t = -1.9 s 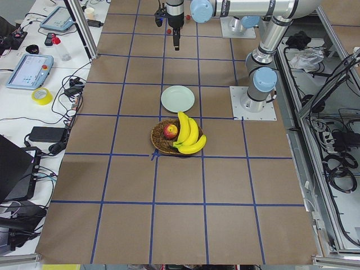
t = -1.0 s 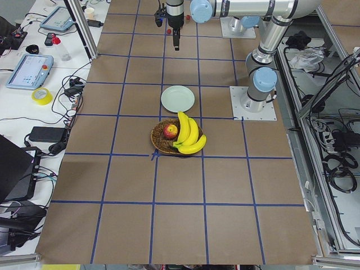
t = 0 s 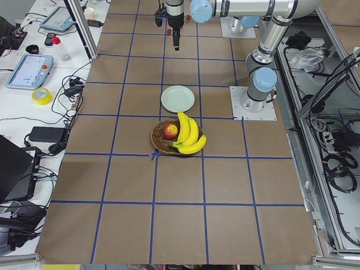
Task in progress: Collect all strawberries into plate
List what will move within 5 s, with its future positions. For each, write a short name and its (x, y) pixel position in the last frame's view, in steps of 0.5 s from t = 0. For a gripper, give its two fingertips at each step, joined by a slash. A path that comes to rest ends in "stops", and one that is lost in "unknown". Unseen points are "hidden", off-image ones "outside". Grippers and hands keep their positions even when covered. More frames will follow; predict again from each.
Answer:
red strawberry: (169, 32) (169, 32) (169, 32) (169, 32) (169, 32) (169, 32) (169, 36) (168, 42) (168, 49) (169, 59) (169, 59)
robot's right gripper: (172, 1)/outside (169, 11)/(170, 3) (169, 22)/(169, 15) (169, 30)/(169, 23) (169, 35)/(170, 28) (170, 36)/(171, 31) (169, 34)/(169, 32) (167, 42)/(168, 39) (171, 58)/(172, 55) (170, 62)/(172, 59) (170, 63)/(172, 58)

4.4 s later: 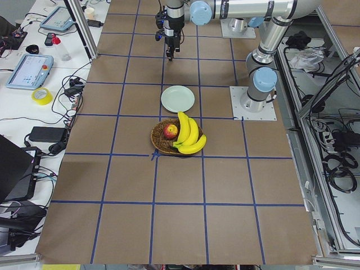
robot's right gripper: (171, 61)/(172, 59) (170, 62)/(172, 59) (168, 60)/(172, 53) (171, 42)/(172, 35) (177, 30)/(176, 23) (181, 27)/(180, 20) (183, 29)/(182, 23) (182, 30)/(181, 24) (182, 29)/(181, 25) (181, 29)/(181, 26) (179, 36)/(180, 33)

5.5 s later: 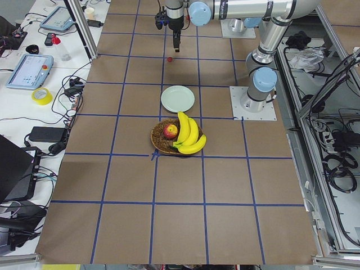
robot's right gripper: (178, 53)/(179, 50) (180, 66)/(182, 63) (180, 70)/(182, 68) (179, 70)/(181, 67) (177, 70)/(181, 65) (177, 58)/(181, 49) (177, 38)/(179, 30) (181, 27)/(180, 19) (183, 18)/(181, 11) (187, 21)/(186, 15) (189, 22)/(187, 17)

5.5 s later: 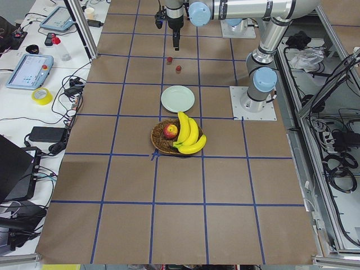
red strawberry: hidden hidden hidden (181, 51) (183, 59) (185, 70) (185, 74) stops
robot's left gripper: (177, 51)/(178, 39) (177, 51)/(178, 39) (176, 51)/(177, 39) (175, 51)/(176, 39) (174, 50)/(175, 38) (173, 49)/(174, 37) (171, 49)/(172, 37) (171, 50)/(172, 38) (172, 51)/(173, 39) (174, 53)/(174, 42) (176, 64)/(175, 54)
robot's right gripper: (189, 21)/(189, 18) (187, 21)/(187, 19) (180, 30)/(180, 27) (180, 47)/(181, 45) (184, 64)/(186, 61) (185, 74)/(187, 72) (186, 77)/(188, 75) (185, 78)/(188, 73) (184, 71)/(189, 65) (176, 50)/(180, 44) (176, 24)/(177, 18)

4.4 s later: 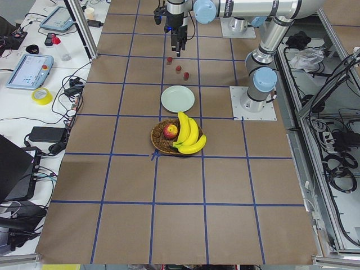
red strawberry: (186, 75) (186, 75) (186, 75) (186, 75) (186, 75) (186, 75) (182, 73) (177, 78) (171, 87) (171, 92) (172, 95)
robot's left gripper: (174, 52)/(174, 41) (176, 62)/(175, 51) (179, 70)/(180, 59) (186, 75)/(186, 65) (188, 79)/(188, 69) (188, 80)/(188, 72) (186, 77)/(186, 73) (175, 73)/(175, 69) (172, 88)/(171, 85) (174, 98)/(173, 94) (173, 90)/(170, 80)
robot's right gripper: (177, 54)/(182, 48) (175, 29)/(177, 22) (172, 3)/outside outside outside outside outside outside outside outside outside

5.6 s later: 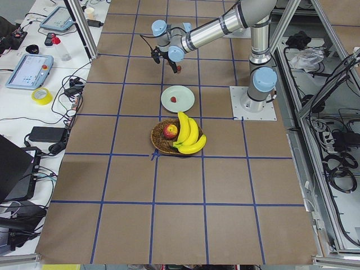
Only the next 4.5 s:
red strawberry: (178, 68) (178, 68) (178, 68) (174, 70) (168, 71) (163, 74) (168, 89) (172, 91) (175, 91) (175, 91)
robot's left gripper: (175, 73)/(170, 64) (181, 71)/(174, 62) (183, 72)/(177, 64) (182, 70)/(179, 67) (172, 68)/(170, 65) (165, 81)/(164, 78) (173, 95)/(172, 91) (173, 91)/(170, 81) (168, 75)/(165, 65) (171, 64)/(165, 55)

